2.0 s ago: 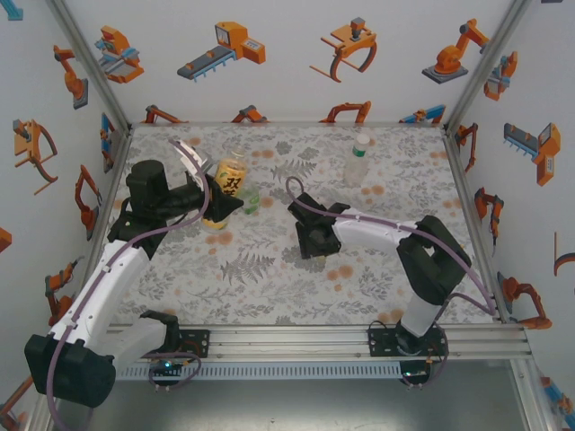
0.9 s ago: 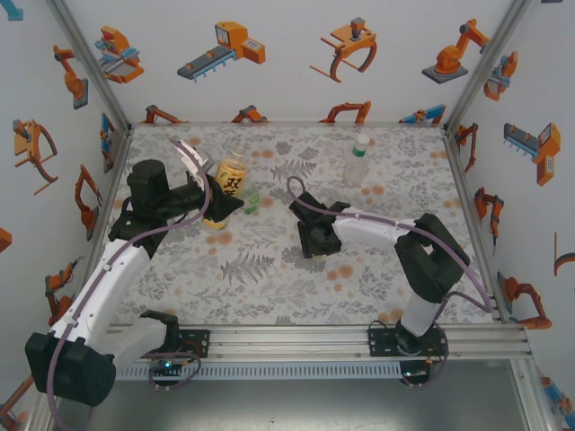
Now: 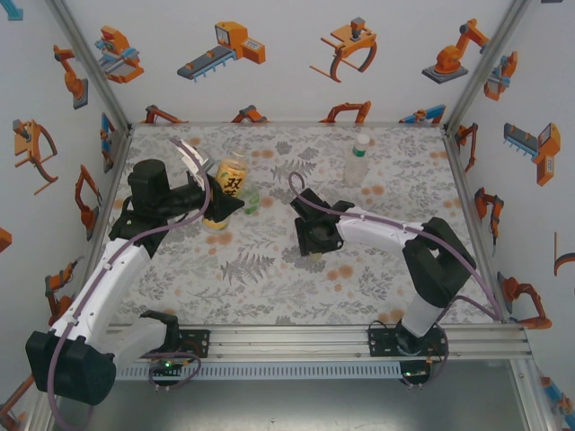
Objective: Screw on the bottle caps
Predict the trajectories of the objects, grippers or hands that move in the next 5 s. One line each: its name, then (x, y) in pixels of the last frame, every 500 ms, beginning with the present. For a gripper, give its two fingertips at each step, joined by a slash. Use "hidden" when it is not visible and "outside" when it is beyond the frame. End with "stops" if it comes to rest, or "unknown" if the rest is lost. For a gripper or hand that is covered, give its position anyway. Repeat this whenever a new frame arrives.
robot's right gripper: (303, 239)/(318, 237) (303, 241)/(318, 239) (303, 242)/(318, 240) (302, 240)/(317, 238) (301, 240)/(316, 238) (302, 243)/(316, 241) (303, 239)/(306, 239) (309, 233)/(320, 236) (304, 237)/(316, 236) stops

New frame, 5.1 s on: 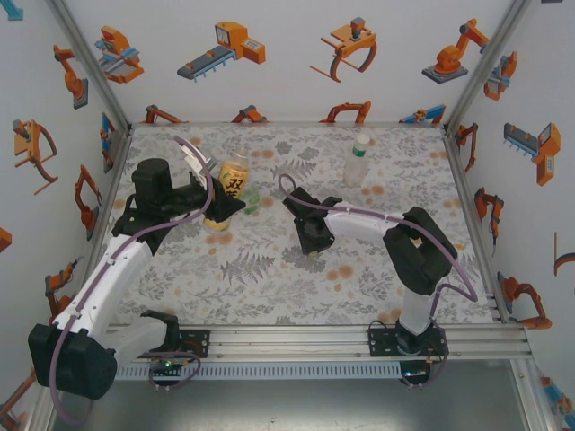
yellow-labelled bottle: (228, 189) (228, 193) (243, 222) (251, 241) (254, 247) (255, 247) (255, 246) (256, 248) (255, 251) (255, 254) (254, 256)
pale yellow bottle cap: (314, 253) hidden (313, 203) (305, 215) (298, 229) (296, 232) (297, 231) (296, 232) (296, 236) (296, 239) (296, 242)
robot's left gripper: (234, 179)/(244, 190) (235, 182)/(244, 194) (255, 213)/(259, 230) (266, 235)/(265, 254) (269, 239)/(267, 258) (269, 241)/(267, 259) (270, 241)/(268, 259) (271, 243)/(269, 261) (271, 245)/(268, 263) (270, 249)/(267, 267) (271, 252)/(267, 269)
robot's right gripper: (305, 239)/(314, 237) (307, 219)/(317, 217) (314, 184)/(322, 181) (305, 209)/(306, 197) (296, 229)/(295, 216) (293, 232)/(292, 220) (294, 230)/(294, 217) (292, 232)/(291, 219) (292, 236)/(290, 223) (291, 241)/(288, 228) (289, 246)/(287, 232)

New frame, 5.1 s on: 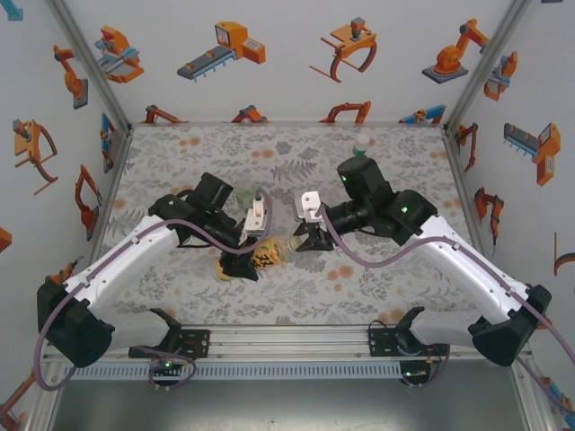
yellow-labelled bottle: (254, 257) (253, 256) (250, 255) (245, 250) (244, 241) (247, 239) (252, 240) (255, 242) (255, 242) (255, 242) (250, 239)
pale yellow bottle cap: (296, 242) (293, 242) (289, 240) (282, 234) (280, 224) (284, 222) (288, 224) (291, 227) (291, 227) (290, 226) (286, 224)
robot's left gripper: (271, 252)/(267, 269) (269, 251)/(266, 269) (267, 249)/(264, 268) (261, 243)/(261, 262) (258, 231)/(261, 250) (262, 229)/(265, 248) (267, 230)/(269, 249) (269, 235)/(269, 254) (270, 236)/(270, 255) (270, 236)/(270, 255) (263, 230)/(266, 249)
robot's right gripper: (289, 246)/(287, 232) (289, 246)/(286, 233) (284, 239)/(283, 227) (278, 220)/(282, 215) (282, 204)/(288, 207) (287, 197)/(298, 203) (291, 201)/(299, 192) (293, 222)/(293, 202) (287, 224)/(286, 207) (286, 222)/(285, 211) (284, 208)/(287, 203)

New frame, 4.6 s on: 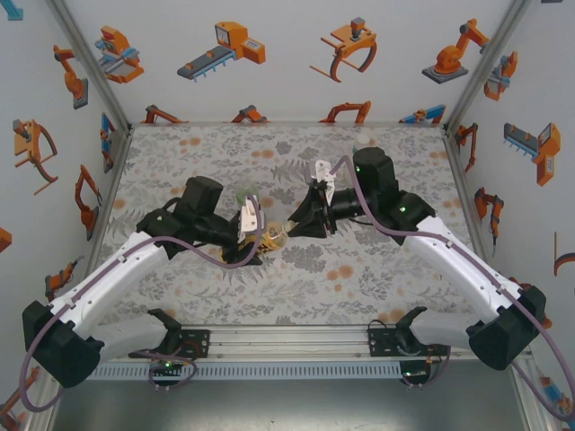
robot's left gripper: (270, 236)/(270, 255) (263, 228)/(266, 247) (260, 223)/(264, 243) (262, 223)/(265, 242) (266, 227)/(268, 247) (268, 230)/(269, 249) (268, 230)/(269, 250) (268, 230)/(269, 250) (268, 230)/(269, 250) (263, 228)/(265, 247) (259, 222)/(264, 240)
robot's right gripper: (285, 222)/(285, 211) (286, 205)/(289, 201) (290, 197)/(294, 203) (294, 192)/(306, 197) (295, 209)/(300, 193) (292, 225)/(291, 203) (289, 224)/(287, 207) (288, 223)/(287, 207) (287, 221)/(287, 208) (285, 208)/(288, 200) (289, 195)/(293, 200)

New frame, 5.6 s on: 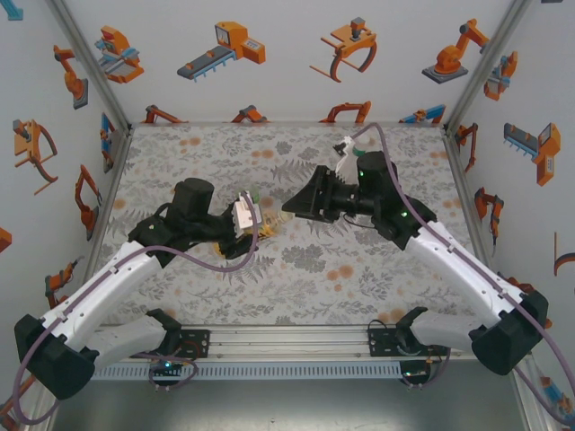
yellow-labelled bottle: (248, 232) (250, 233) (252, 233) (252, 233) (252, 233) (250, 234) (248, 234) (246, 234) (250, 237) (256, 240) (256, 241)
pale yellow bottle cap: (287, 215) (287, 216) (287, 218) (287, 218) (286, 218) (285, 218) (283, 218) (282, 217) (285, 222) (290, 228) (290, 228)
robot's left gripper: (262, 222)/(266, 241) (265, 225)/(268, 245) (265, 225)/(268, 245) (265, 226)/(267, 246) (265, 226)/(267, 246) (259, 223)/(263, 243) (254, 223)/(259, 241) (258, 223)/(263, 241) (265, 227)/(267, 247) (270, 234)/(269, 254) (270, 236)/(269, 255)
robot's right gripper: (290, 189)/(300, 195) (289, 200)/(297, 185) (287, 218)/(286, 199) (285, 217)/(283, 200) (284, 215)/(283, 204) (281, 200)/(284, 195) (283, 196)/(286, 202) (281, 194)/(288, 201) (287, 209)/(291, 195) (291, 229)/(288, 210) (289, 231)/(285, 213)

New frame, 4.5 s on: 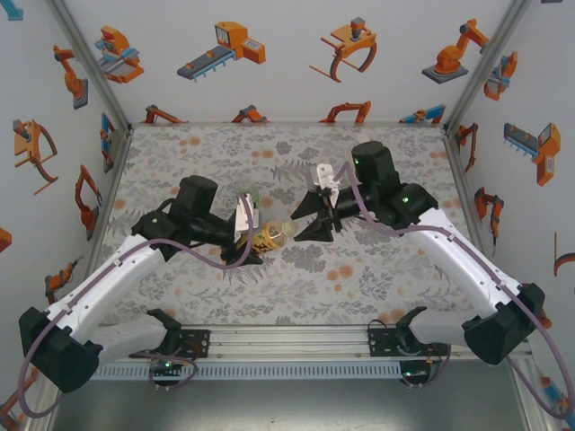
robot's left gripper: (270, 235)/(269, 254) (270, 235)/(269, 255) (270, 236)/(270, 255) (267, 233)/(268, 252) (261, 226)/(264, 245) (262, 225)/(265, 243) (265, 225)/(267, 244) (267, 230)/(268, 249) stops
robot's right gripper: (291, 229)/(288, 210) (288, 232)/(285, 214) (287, 227)/(284, 212) (284, 220)/(284, 209) (286, 201)/(291, 202) (288, 199)/(293, 204) (289, 192)/(298, 186) (290, 218)/(289, 197) (286, 221)/(285, 203) stops

